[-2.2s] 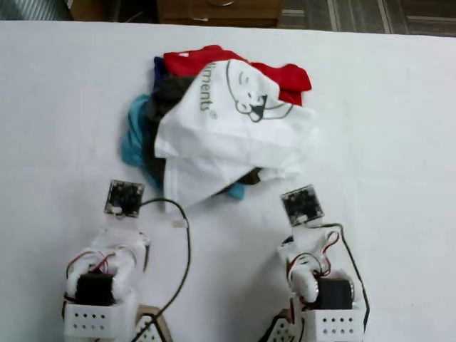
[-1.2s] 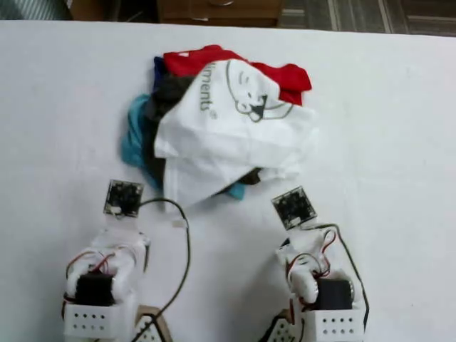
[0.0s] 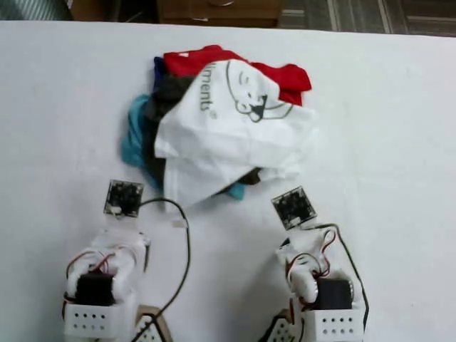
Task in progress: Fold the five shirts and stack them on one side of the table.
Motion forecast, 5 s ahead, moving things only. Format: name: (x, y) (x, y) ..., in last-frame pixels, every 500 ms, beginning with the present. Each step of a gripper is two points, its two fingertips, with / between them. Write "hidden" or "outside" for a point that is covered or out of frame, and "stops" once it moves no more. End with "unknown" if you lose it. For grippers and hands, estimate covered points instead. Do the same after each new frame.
white printed shirt: (231, 133) (231, 133) (231, 133) (231, 133) (231, 133) (231, 133) (231, 133) (226, 134) (154, 141) (55, 158) (35, 166)
dark grey shirt: (197, 134) (197, 134) (197, 134) (197, 134) (197, 134) (197, 134) (197, 135) (195, 139) (170, 145) (143, 147) (142, 147)
teal shirt: (178, 148) (178, 148) (178, 148) (178, 148) (178, 148) (178, 148) (178, 148) (179, 151) (177, 157) stops
royal blue shirt: (202, 111) (202, 111) (202, 111) (202, 111) (202, 111) (202, 111) (202, 111) hidden hidden (197, 123) (197, 123)
red shirt: (237, 76) (237, 76) (237, 76) (237, 76) (237, 76) (237, 76) (237, 76) (235, 76) (227, 78) (221, 79) (221, 79)
left gripper: (118, 239)/(125, 241) (118, 239)/(125, 241) (118, 237)/(125, 239) (111, 219)/(121, 222) (83, 170)/(102, 176) (70, 115)/(99, 119) (140, 119)/(185, 125) (164, 134)/(195, 136) (148, 137)/(156, 138) outside outside
right gripper: (304, 244)/(311, 241) (304, 232)/(311, 229) (301, 198)/(314, 194) (287, 193)/(302, 187) (310, 170)/(327, 164) (350, 146)/(371, 140) (363, 158)/(384, 151) (377, 169)/(397, 164) (370, 169)/(390, 164) (360, 165)/(380, 161) (358, 161)/(378, 158)

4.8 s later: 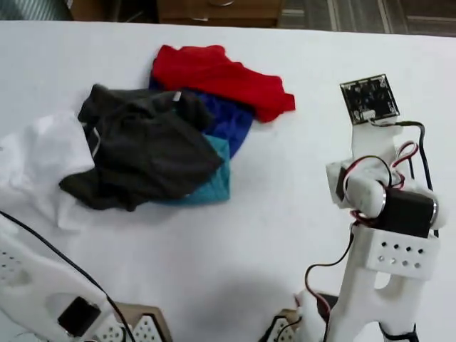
white printed shirt: (36, 167) (35, 165) (34, 164) (34, 164) hidden hidden (9, 217) (9, 217) (9, 217) (9, 217) hidden
dark grey shirt: (142, 147) (142, 147) (138, 151) (81, 148) (6, 146) (6, 161) (11, 167) (16, 165) stops
teal shirt: (177, 160) (177, 160) (173, 159) (106, 157) (14, 155) (20, 157) (31, 159) (34, 158) (34, 158) (34, 158) hidden
royal blue shirt: (197, 123) (197, 123) (197, 123) (197, 123) (197, 123) (197, 123) (197, 123) (197, 123) (187, 131) (130, 164) (67, 201)
red shirt: (221, 79) (221, 79) (221, 79) (221, 79) (221, 79) (221, 79) (221, 79) (222, 81) (211, 97) (149, 128) (84, 152)
left gripper: outside (128, 134)/(172, 134) (130, 144)/(159, 148) (127, 148)/(135, 151) outside outside (56, 91)/(97, 72) (151, 86)/(183, 79) (148, 112)/(159, 114) (76, 143)/(84, 145) (10, 164)/(19, 168)
right gripper: (358, 161)/(378, 158) (358, 161)/(378, 158) (358, 161)/(378, 158) (358, 161)/(378, 158) (358, 161)/(378, 158) (358, 161)/(378, 158) (357, 162)/(377, 159) (357, 164)/(377, 161) (356, 165)/(376, 162) (352, 165)/(372, 161) (302, 164)/(323, 157)

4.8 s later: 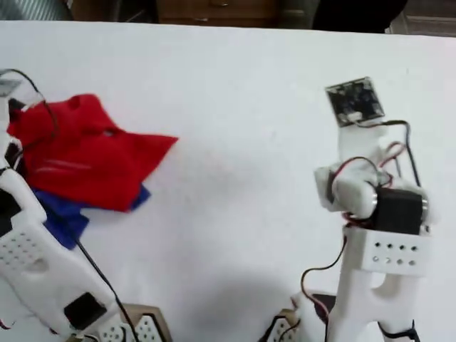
dark grey shirt: (16, 165) (16, 165) (16, 165) (16, 165) (16, 165) (16, 165) (16, 163) (9, 149) (3, 152) hidden hidden
teal shirt: hidden hidden hidden hidden hidden hidden (30, 146) (13, 148) hidden hidden hidden
royal blue shirt: (70, 199) (64, 204) (63, 205) (64, 204) (67, 198) (86, 178) (89, 180) (47, 188) (18, 191) (13, 191) (13, 191)
red shirt: (85, 153) (82, 151) (80, 152) (78, 152) (97, 140) (195, 126) (265, 126) (276, 138) stops
left gripper: (10, 164)/(19, 168) outside outside outside outside (41, 165)/(81, 161) (95, 180)/(137, 178) (36, 198)/(77, 187) outside outside (37, 171)/(82, 160)
right gripper: (345, 165)/(365, 161) (238, 163)/(260, 152) (186, 170)/(205, 159) (148, 180)/(161, 171) (165, 138)/(173, 133) (316, 68)/(323, 67) (408, 52)/(415, 53) (409, 60)/(430, 61) (310, 86)/(337, 82) (244, 110)/(269, 102) (191, 134)/(214, 122)

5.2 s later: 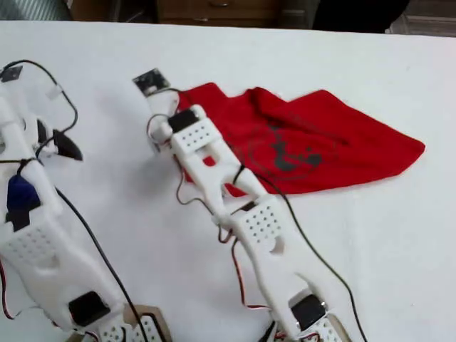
red shirt: (276, 141) (287, 138) (257, 132) (203, 141) (208, 164) (228, 172) stops
left gripper: (37, 171)/(82, 160) (45, 179)/(90, 170) (55, 182)/(100, 172) (60, 181)/(104, 171) (64, 181)/(109, 171) (84, 181)/(127, 178) (122, 182)/(161, 196) (131, 178)/(167, 197) (137, 164)/(160, 175) (141, 162)/(167, 177) (143, 167)/(169, 183)
right gripper: (170, 144)/(192, 130) (182, 113)/(193, 107) (169, 77)/(177, 72) (176, 42)/(185, 37) (243, 54)/(252, 50) (299, 95)/(310, 94) (348, 95)/(366, 95) (362, 97)/(382, 97) (358, 95)/(378, 95) (353, 95)/(373, 95) (353, 95)/(373, 95)

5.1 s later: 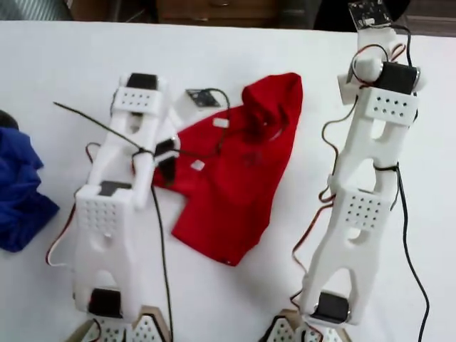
red shirt: (228, 171) (228, 171) (228, 171) (225, 172) (212, 177) (203, 184) (205, 186) (204, 184) (204, 184) (203, 187) (205, 194)
left gripper: (144, 168)/(170, 185) (141, 168)/(163, 184) (142, 163)/(155, 170) (134, 160)/(141, 164) (100, 177)/(107, 180) (86, 206)/(93, 208) (85, 205)/(93, 207) (93, 197)/(100, 200) (89, 208)/(96, 211) (83, 209)/(90, 212) (81, 209)/(88, 212)
right gripper: (353, 95)/(373, 95) (353, 95)/(373, 95) (353, 94)/(373, 94) (331, 92)/(352, 91) (245, 95)/(266, 90) (217, 131)/(238, 122) (243, 144)/(264, 138) (270, 156)/(292, 150) (238, 142)/(261, 133) (205, 148)/(228, 136) (221, 155)/(234, 147)

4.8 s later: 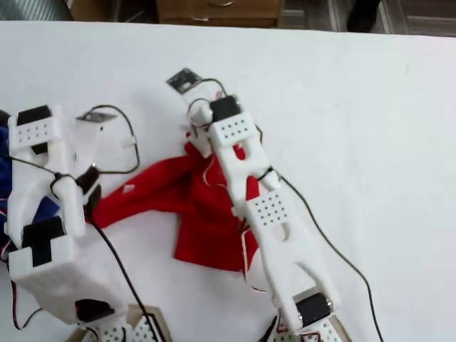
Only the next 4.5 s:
red shirt: (204, 191) (207, 199) (207, 199) (207, 199) (207, 198) (209, 184) (211, 155) (207, 177) (203, 199) (201, 205)
left gripper: (81, 209)/(88, 212) (81, 208)/(88, 211) (81, 208)/(88, 211) (81, 208)/(88, 211) (81, 208)/(88, 211) (79, 197)/(86, 200) (69, 157)/(76, 160) (66, 181)/(73, 183) (63, 204)/(70, 207) (63, 209)/(70, 212)
right gripper: (210, 151)/(227, 141) (237, 161)/(245, 157) (241, 150)/(258, 143) (232, 151)/(250, 144) (232, 146)/(244, 140) (250, 111)/(258, 109) (279, 70)/(288, 68) (279, 116)/(291, 113) (279, 162)/(294, 158) (268, 190)/(285, 182)

